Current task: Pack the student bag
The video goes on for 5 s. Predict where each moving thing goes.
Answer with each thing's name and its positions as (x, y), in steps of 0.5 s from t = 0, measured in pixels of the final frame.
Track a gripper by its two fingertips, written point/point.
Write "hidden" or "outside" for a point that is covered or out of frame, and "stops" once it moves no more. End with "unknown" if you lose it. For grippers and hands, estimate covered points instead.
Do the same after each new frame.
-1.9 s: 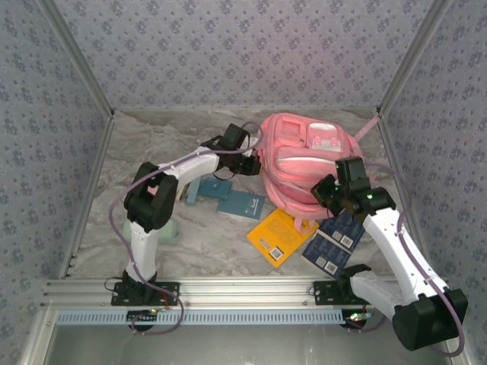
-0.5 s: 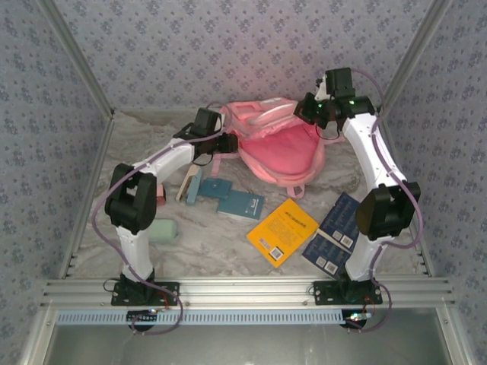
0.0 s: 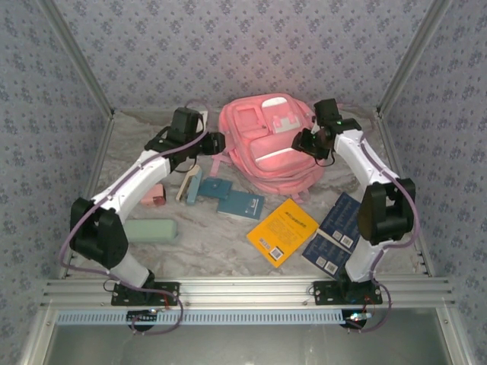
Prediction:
blue and cream stapler: (189, 184) (189, 184) (190, 184) (192, 184) (193, 183) (195, 183) (200, 163) (234, 176) (240, 177) (251, 180) (298, 174)
robot's left gripper: (209, 142)/(221, 141) (178, 171)/(193, 169) (178, 178)/(188, 177) (183, 180)/(190, 179) (184, 183)/(191, 181) (188, 184)/(190, 183) (193, 167)/(194, 167) (227, 178)/(229, 177) (233, 179)/(235, 179) (232, 178)/(240, 177) (253, 143)/(265, 146)
robot's right gripper: (296, 148)/(307, 153) (291, 149)/(309, 151) (291, 164)/(309, 166) (291, 169)/(308, 170) (290, 167)/(307, 169) (289, 168)/(306, 169) (278, 163)/(294, 165) (243, 168)/(257, 172) (239, 173)/(252, 177) (247, 176)/(253, 179) (300, 167)/(305, 171)

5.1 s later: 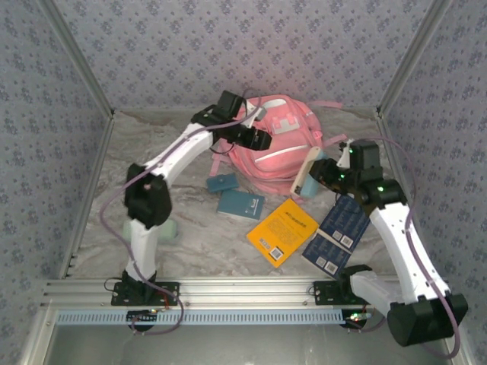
pink backpack: (270, 143) (272, 144) (272, 144) (272, 144) (272, 144) (274, 145) (277, 147) (269, 148) (259, 147) (244, 138) (241, 138)
blue and cream stapler: (309, 173) (323, 190) (321, 192) (318, 198) (316, 198) (315, 198) (323, 192) (304, 169) (288, 151) hidden hidden
robot's left gripper: (259, 142)/(270, 145) (275, 150)/(284, 152) (280, 157)/(287, 160) (275, 145)/(284, 147) (283, 155)/(291, 157) (288, 157)/(288, 157) (283, 127)/(283, 127) (273, 105)/(273, 105) (271, 107)/(271, 107) (242, 91)/(242, 91) (244, 94)/(244, 94)
robot's right gripper: (311, 170)/(317, 174) (324, 187)/(331, 191) (322, 189)/(329, 193) (319, 194)/(326, 198) (318, 194)/(324, 197) (317, 195)/(323, 198) (326, 188)/(332, 193) (314, 168)/(317, 174) (283, 142)/(286, 148) (243, 117)/(252, 131) (279, 132)/(294, 142)

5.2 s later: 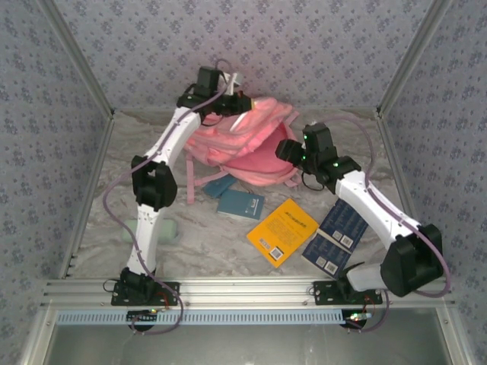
pink pencil sharpener: hidden hidden (153, 195) (153, 195) (154, 195) (156, 194) (165, 181) (186, 170) (213, 168) (220, 168) (221, 168)
robot's left gripper: (253, 106)/(253, 106) (249, 129)/(259, 128) (151, 163)/(168, 155) (132, 189)/(155, 178) (139, 196)/(163, 185) (147, 203)/(167, 194) (153, 190)/(169, 177) (199, 178)/(209, 160) (217, 176)/(225, 156) stops
robot's right gripper: (281, 148)/(298, 156) (294, 160)/(315, 165) (291, 177)/(312, 179) (291, 187)/(312, 188) (288, 188)/(309, 189) (287, 189)/(308, 189) (280, 188)/(299, 188) (249, 184)/(265, 185) (223, 181)/(239, 182) (215, 177)/(229, 177) (213, 176)/(222, 176)

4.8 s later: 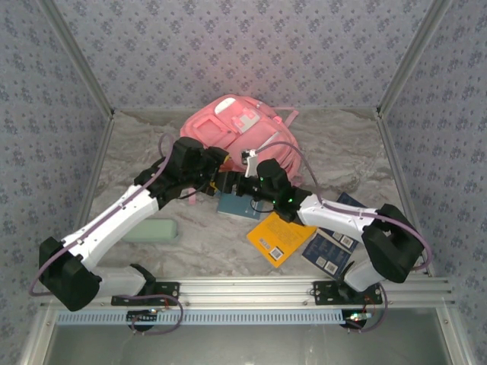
pink backpack: (241, 142) (241, 142) (241, 142) (241, 142) (241, 142) (241, 142) (241, 142) (240, 143) (240, 144) (238, 146) (231, 139)
pink pencil sharpener: (221, 168) (221, 167) (272, 157) (308, 169) (320, 177) (319, 180) (316, 180) (310, 174) (298, 165) (268, 146) hidden
robot's left gripper: (220, 180)/(227, 159) (218, 180)/(227, 156) (219, 153)/(238, 137) (244, 136)/(255, 135) (261, 148)/(270, 147) (261, 154)/(270, 154) (263, 156)/(266, 156) (258, 139)/(258, 139) (239, 114)/(239, 114) (240, 114)/(240, 114) (226, 104)/(226, 104)
robot's right gripper: (214, 177)/(225, 177) (215, 175)/(224, 175) (266, 166)/(276, 170) (310, 175)/(321, 180) (313, 186)/(323, 191) (311, 189)/(322, 194) (310, 190)/(320, 195) (309, 186)/(320, 191) (291, 176)/(300, 181) (251, 146)/(258, 153) (236, 134)/(251, 142)

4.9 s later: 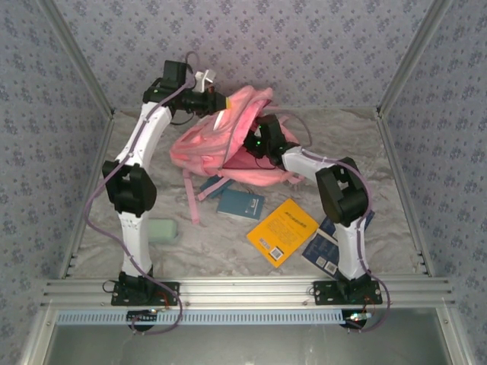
pink backpack: (234, 141) (220, 130) (217, 135) (214, 137) (214, 137) (214, 137) (214, 137) (213, 137) (215, 139) (226, 152) (231, 160)
small teal wallet: (216, 185) (218, 184) (212, 185) (210, 186) (211, 186) (212, 186) (217, 189) (221, 191) (241, 179) (268, 165) hidden
robot's left gripper: (229, 106)/(229, 106) (216, 96)/(216, 96) (222, 124)/(222, 124) (219, 124)/(219, 124) (220, 125)/(220, 125) (220, 125)/(220, 125) (220, 125)/(220, 125) (217, 118)/(217, 118) (215, 110)/(215, 110) (232, 120)/(232, 120) (233, 125)/(233, 125)
robot's right gripper: (232, 136)/(245, 144) (251, 138)/(267, 141) (218, 181)/(231, 188) (209, 186)/(219, 194) (208, 189)/(218, 198) (209, 188)/(215, 194) (218, 190)/(218, 191) (224, 195)/(225, 195) (240, 197)/(240, 197) (288, 173)/(288, 173) (244, 165)/(244, 165)

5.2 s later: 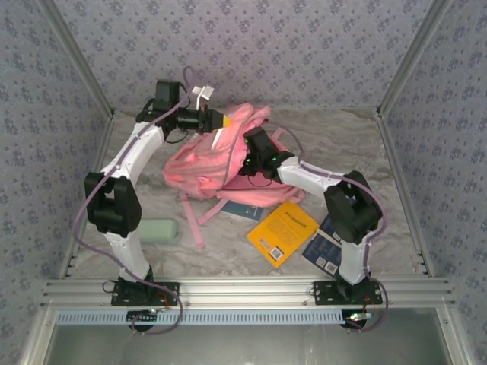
pink backpack: (231, 160) (226, 157) (212, 141) (213, 149) stops
teal notebook: (241, 205) (241, 205) (241, 205) (241, 205) (241, 205) (241, 205) (241, 204) (240, 203) (239, 200) (241, 197) (241, 187)
robot's left gripper: (231, 123)/(231, 123) (223, 118)/(223, 118) (206, 108)/(206, 108) (212, 139)/(221, 135) (217, 195)/(229, 191) (220, 199)/(229, 196) (220, 202)/(227, 200) (221, 202)/(227, 199) (221, 203)/(228, 200) (215, 200)/(226, 195) (219, 186)/(227, 178)
robot's right gripper: (223, 165)/(225, 166) (225, 165)/(243, 166) (253, 160)/(271, 162) (252, 188)/(270, 189) (252, 202)/(269, 207) (247, 203)/(263, 208) (244, 200)/(257, 208) (245, 197)/(255, 205) (249, 199)/(253, 202) (253, 194)/(255, 195) (252, 180)/(254, 181)

